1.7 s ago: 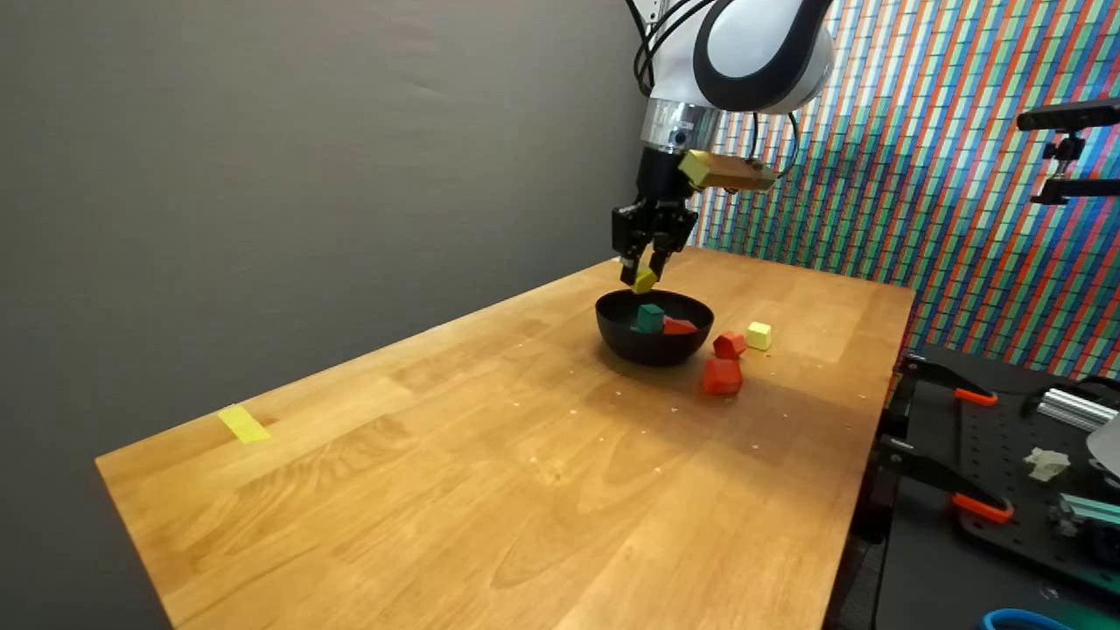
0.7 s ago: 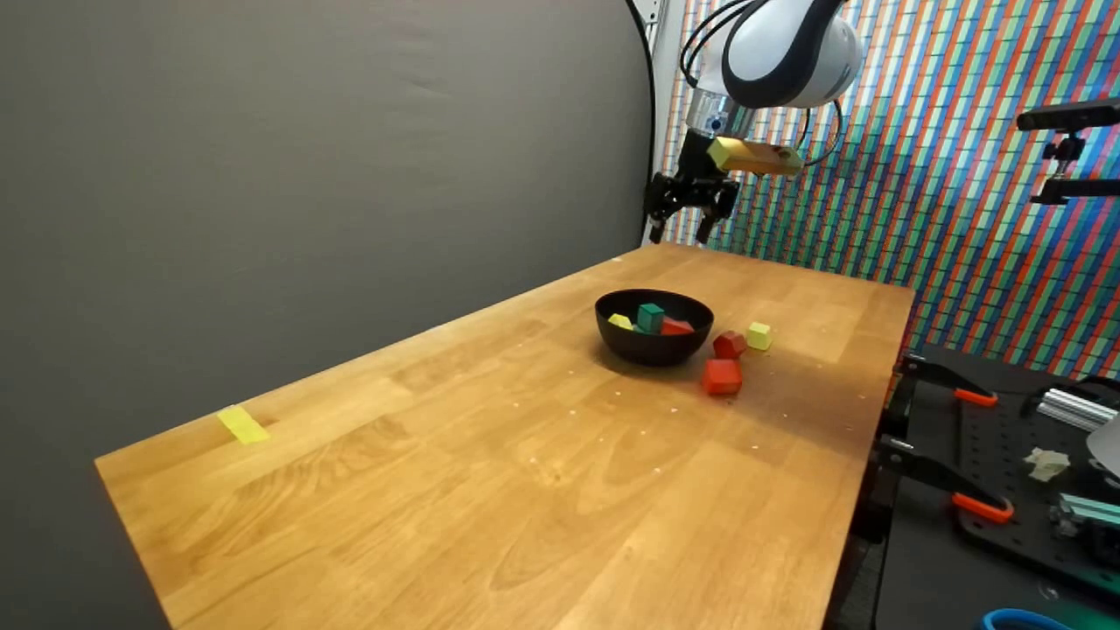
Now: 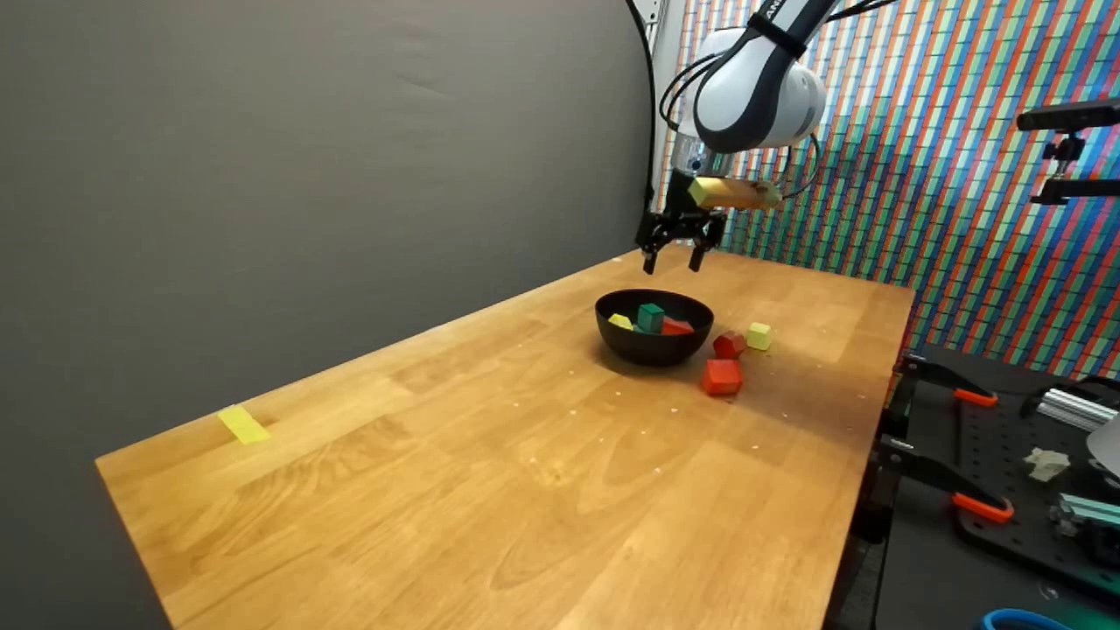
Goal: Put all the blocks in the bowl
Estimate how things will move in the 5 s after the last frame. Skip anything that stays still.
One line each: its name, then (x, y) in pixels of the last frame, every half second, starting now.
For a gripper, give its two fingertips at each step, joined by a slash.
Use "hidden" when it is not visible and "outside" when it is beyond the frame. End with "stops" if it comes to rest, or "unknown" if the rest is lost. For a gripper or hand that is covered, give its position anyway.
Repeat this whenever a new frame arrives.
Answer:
gripper: (692, 270)/(650, 273) (675, 294)/(649, 297) (672, 309)/(663, 310) (634, 261)/(624, 261) (645, 296)/(633, 298) (657, 260)/(620, 263) (666, 252)/(624, 255) (650, 290)/(609, 295) (629, 305)/(600, 308) (622, 302)/(613, 303) (635, 256)/(625, 257)

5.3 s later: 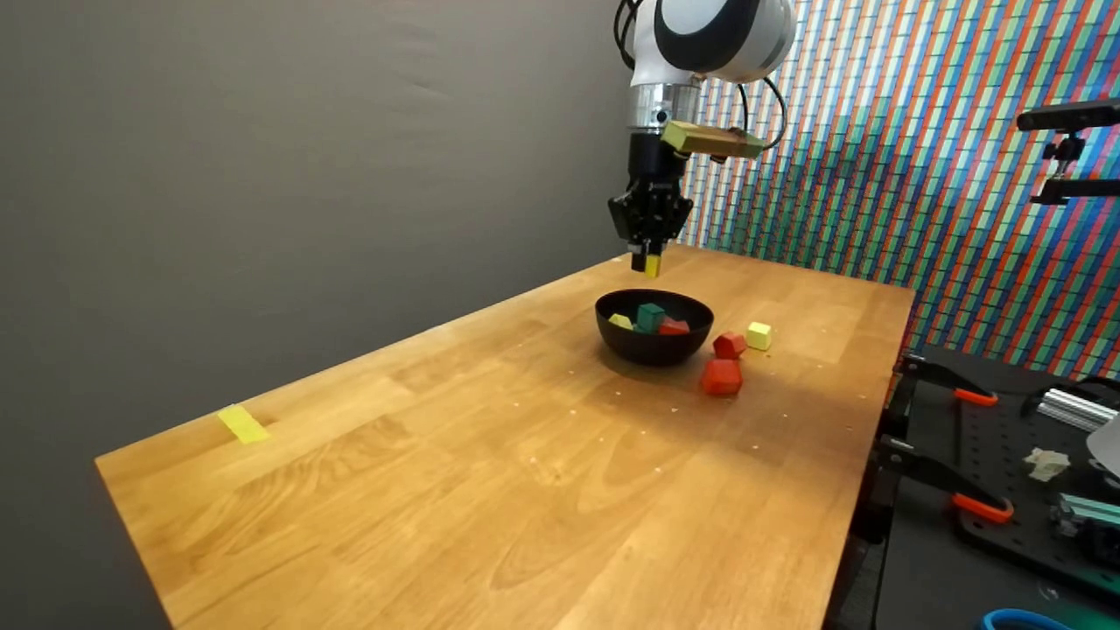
large red block: (721, 376) (721, 376) (721, 376) (721, 376) (724, 377) (734, 381) (737, 314) (688, 268) (666, 328) stops
gripper: (653, 270)/(640, 272) (707, 285)/(667, 292) (781, 314)/(726, 323) (763, 364)/(706, 369) (745, 390)/(705, 394) (753, 400)/(726, 407) (753, 319)/(729, 332) (700, 266)/(676, 273) (706, 264)/(663, 271) (754, 248)/(728, 267) (771, 268)/(753, 288)

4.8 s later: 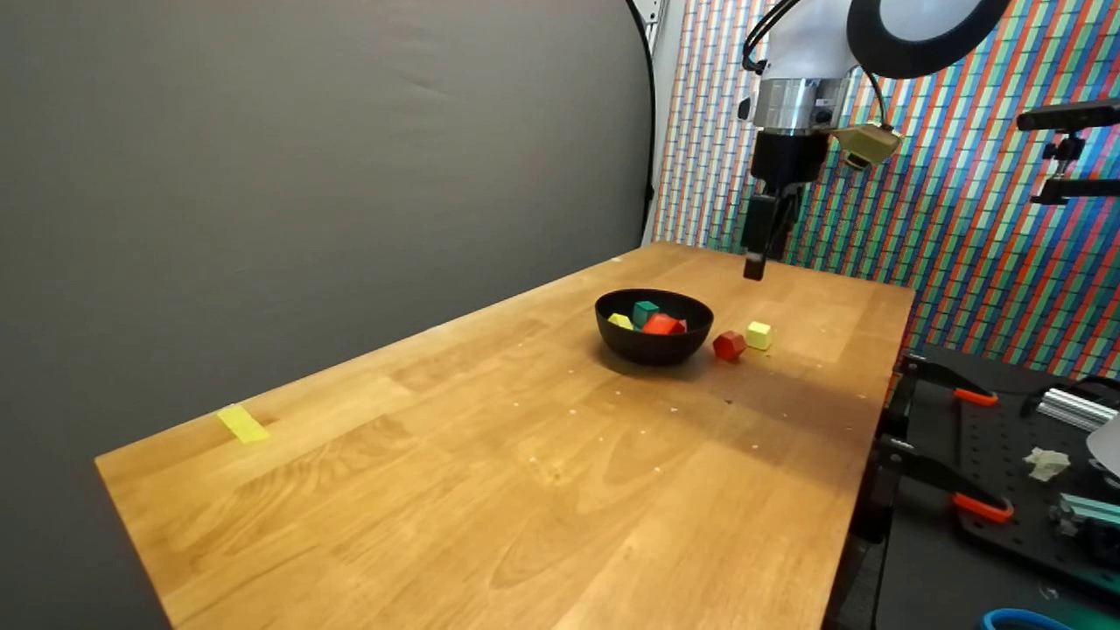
red hexagonal block: (728, 347) (728, 347) (728, 347) (728, 347) (724, 345) (693, 330) (662, 316) (648, 309) stops
gripper: (772, 259)/(753, 279) (759, 297)/(740, 319) (741, 323)/(721, 344) (736, 339)/(725, 350) (735, 341)/(727, 349) (728, 293)/(719, 301) (685, 258)/(675, 265) (699, 253)/(673, 268) (762, 269)/(735, 289) (797, 282)/(778, 308) (804, 303)/(789, 329)

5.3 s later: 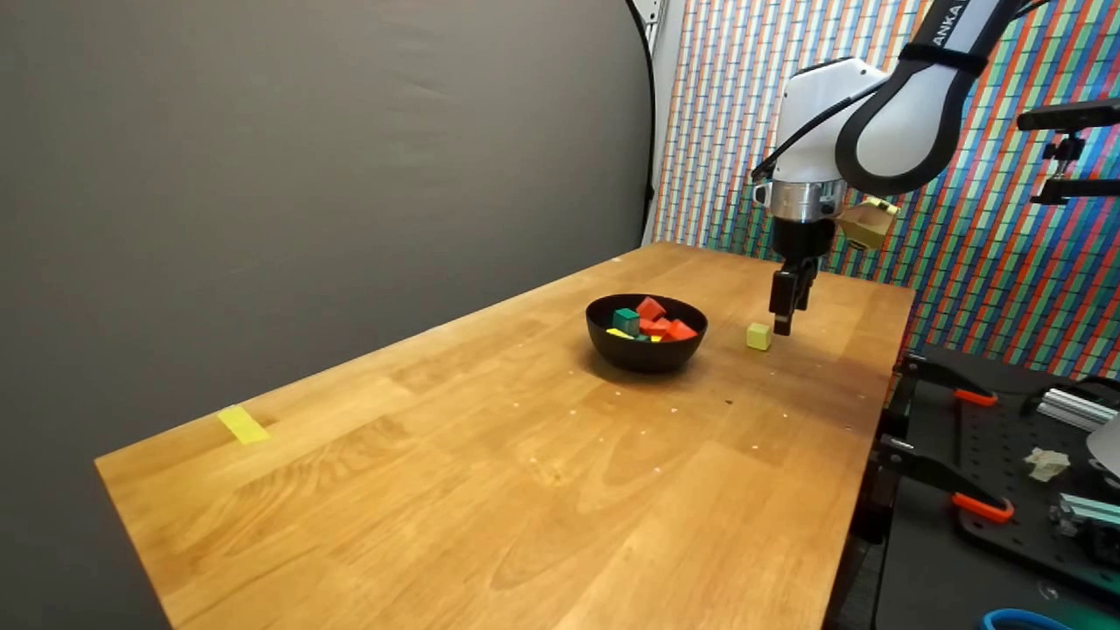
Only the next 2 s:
pale yellow cube: (758, 336) (758, 336) (753, 336) (724, 306) (691, 272)
gripper: (797, 310)/(782, 334) (780, 331)/(767, 351) (766, 342)/(760, 351) (780, 304)/(778, 317) (704, 260)/(701, 273)

